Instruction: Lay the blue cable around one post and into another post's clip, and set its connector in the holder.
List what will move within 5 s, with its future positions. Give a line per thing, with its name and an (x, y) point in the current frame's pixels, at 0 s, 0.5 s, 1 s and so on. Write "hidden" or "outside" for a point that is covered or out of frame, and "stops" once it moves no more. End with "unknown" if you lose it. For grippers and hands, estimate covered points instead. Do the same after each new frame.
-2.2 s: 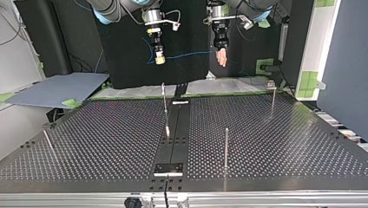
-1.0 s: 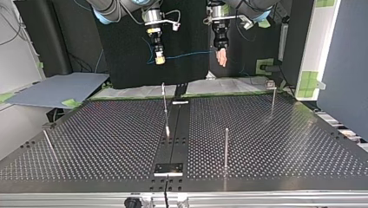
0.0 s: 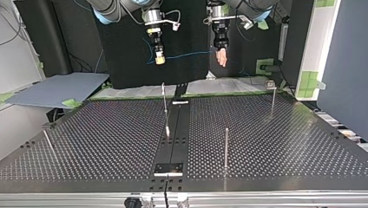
blue cable with connector: (187, 55) (187, 55) (187, 55) (187, 55) (189, 55) (193, 56) (192, 61) (190, 70) (187, 78) (183, 84) (189, 97)
robot's left gripper: (221, 56) (221, 56) (221, 56) (220, 54) (220, 54) (220, 54) (220, 52) (222, 64) (225, 79) (235, 93) (258, 109)
robot's right gripper: (160, 60) (160, 60) (160, 60) (160, 61) (162, 62) (168, 62) (170, 65) (165, 72) (149, 80) (133, 84) (129, 96)

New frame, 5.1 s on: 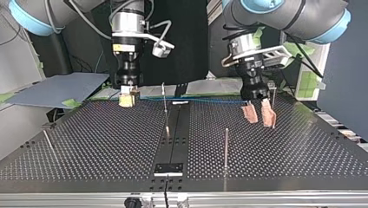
blue cable with connector: (190, 99) (192, 118) (192, 131) (192, 138) (190, 139) (189, 135) (189, 130) (189, 125) (190, 120) stops
robot's left gripper: (258, 113) (266, 133) (263, 149) (266, 158) (263, 148) (252, 145) (246, 140) (245, 140) stops
robot's right gripper: (130, 99) (117, 116) (119, 123) (118, 129) (110, 130) (103, 118) (105, 109) (116, 93) (110, 74) (106, 65) (106, 65)

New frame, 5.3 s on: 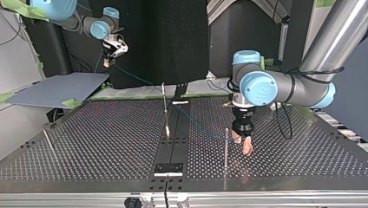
blue cable with connector: (190, 118) (192, 116) (197, 111) (202, 107) (206, 104) (209, 105) (209, 104) (210, 104) stops
robot's left gripper: (242, 140) (242, 140) (242, 140) (242, 140) (242, 140) (240, 140) (239, 139) (237, 137) (237, 130) (241, 133) (245, 131)
robot's right gripper: (109, 63) (116, 59) (122, 52) (122, 58) (114, 70) (110, 82) (114, 78) (115, 77) (117, 77) stops

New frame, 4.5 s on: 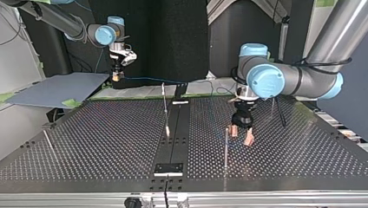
robot's left gripper: (241, 133) (245, 131) (248, 131) (251, 124) (257, 108) (238, 84) (220, 62) (216, 41) (197, 39) (186, 38) (183, 54)
robot's right gripper: (118, 77) (119, 77) (119, 77) (120, 77) (120, 76) (120, 75) (120, 76) (121, 74) (126, 72) (128, 75) (132, 77)

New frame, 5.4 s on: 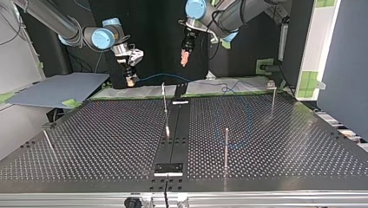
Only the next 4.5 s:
robot's left gripper: (185, 56) (187, 56) (188, 58) (181, 63) (177, 68) (177, 71) (176, 74) (174, 74) (173, 76) (174, 81)
robot's right gripper: (133, 81) (137, 79) (137, 79) (138, 78) (139, 77) (139, 77) (133, 79) (126, 78) (123, 78) (121, 81)

